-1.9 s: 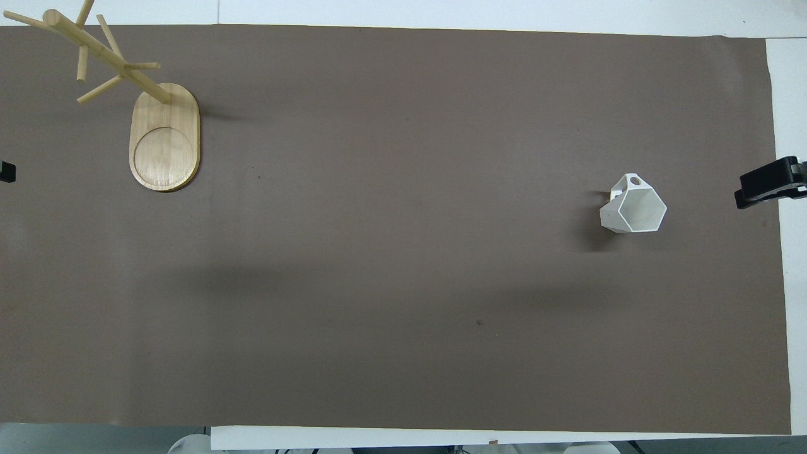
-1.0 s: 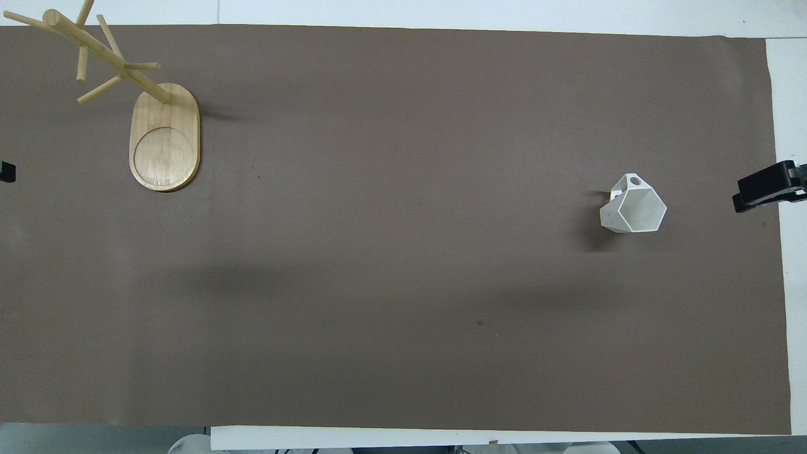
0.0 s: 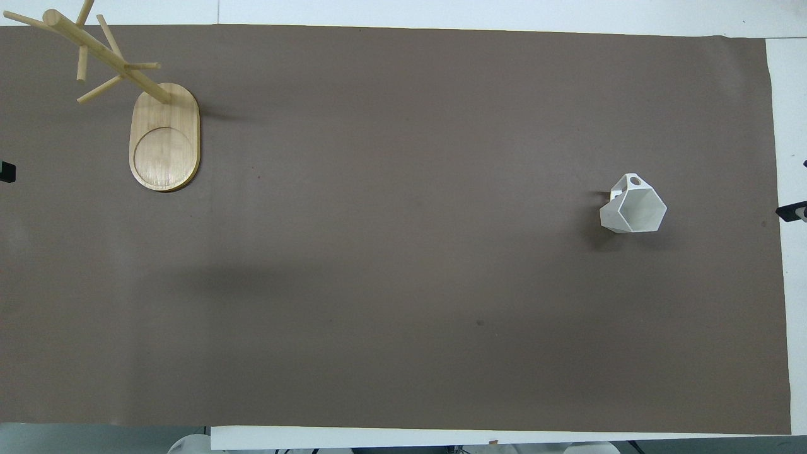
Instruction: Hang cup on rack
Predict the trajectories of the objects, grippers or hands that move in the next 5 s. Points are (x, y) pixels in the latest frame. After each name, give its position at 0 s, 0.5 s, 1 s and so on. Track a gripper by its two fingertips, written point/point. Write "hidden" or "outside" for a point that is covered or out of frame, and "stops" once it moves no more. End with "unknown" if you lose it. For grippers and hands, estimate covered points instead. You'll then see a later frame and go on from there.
white faceted cup: (633, 206) (633, 206) (633, 206) (633, 206) (633, 206) (633, 206) (633, 206) (633, 206) (630, 209) (599, 184) (483, 145)
robot's left gripper: (5, 174)/outside (5, 174)/outside (5, 174)/outside (5, 174)/outside (5, 174)/outside (5, 174)/outside (7, 182)/outside (8, 185)/outside (11, 188)/outside (11, 186)/outside (98, 152)/(30, 174)
robot's right gripper: (805, 170)/(782, 214) (757, 178)/(760, 225) (693, 192)/(701, 238) (657, 190)/(661, 235) (647, 192)/(652, 237) (630, 193)/(636, 237) (626, 194)/(633, 238) (614, 198)/(621, 241) (610, 202)/(616, 237) (578, 175)/(586, 212) (473, 139)/(476, 178)

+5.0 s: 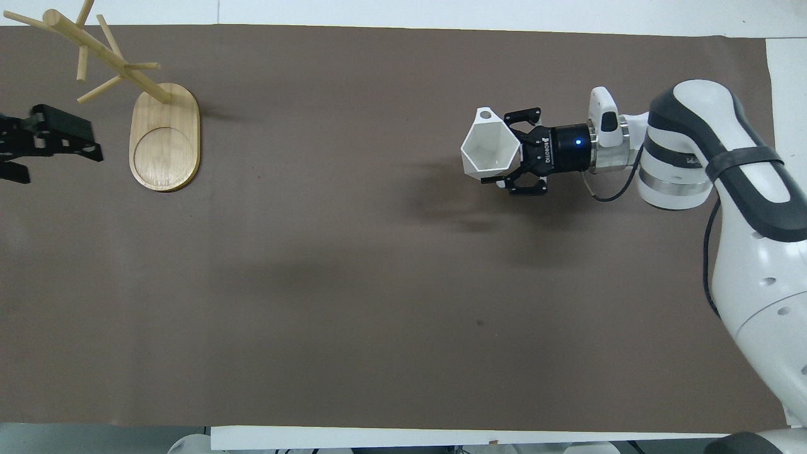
white faceted cup: (490, 145) (401, 149) (345, 154) (333, 154) (333, 156) (324, 152) (283, 142) (275, 186) (261, 164) (209, 117) (185, 86)
robot's left gripper: (84, 154)/(15, 175) (275, 134)/(220, 165) (312, 136)/(260, 166) (317, 149)/(282, 169) (310, 165)/(307, 166) (301, 163)/(298, 165) (261, 157)/(258, 159) (257, 198)/(255, 200) (241, 172)/(240, 173) (166, 129)/(164, 131) (170, 97)/(169, 99)
robot's right gripper: (480, 140)/(483, 179) (388, 138)/(387, 178) (341, 148)/(336, 188) (337, 147)/(332, 187) (335, 149)/(330, 190) (347, 133)/(339, 184) (443, 98)/(438, 152) (561, 126)/(560, 180) (666, 135)/(650, 186) (761, 157)/(708, 187) (802, 194)/(732, 200)

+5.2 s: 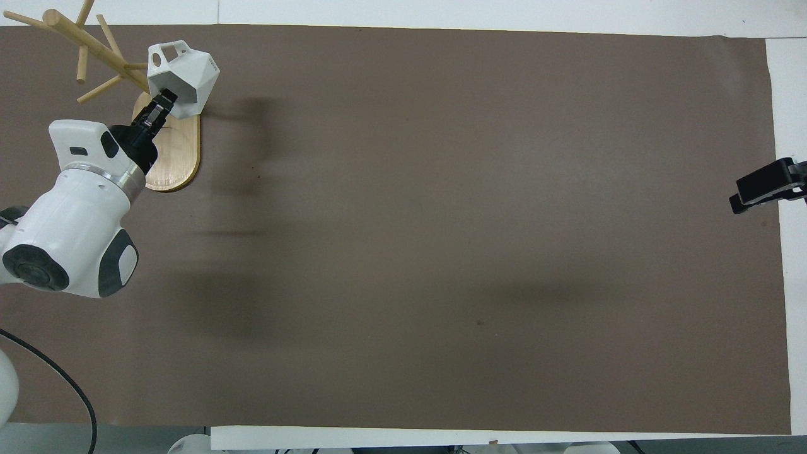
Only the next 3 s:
white faceted cup: (184, 78) (180, 81) (163, 86) stops
robot's left gripper: (167, 93)/(166, 95) (167, 96)/(166, 98) (149, 107)/(148, 111) (139, 101)/(123, 139) (124, 124)/(101, 168) (96, 147)/(41, 183) (5, 177)/outside
robot's right gripper: (806, 202)/(737, 206) outside/(751, 206) outside/(746, 211) stops

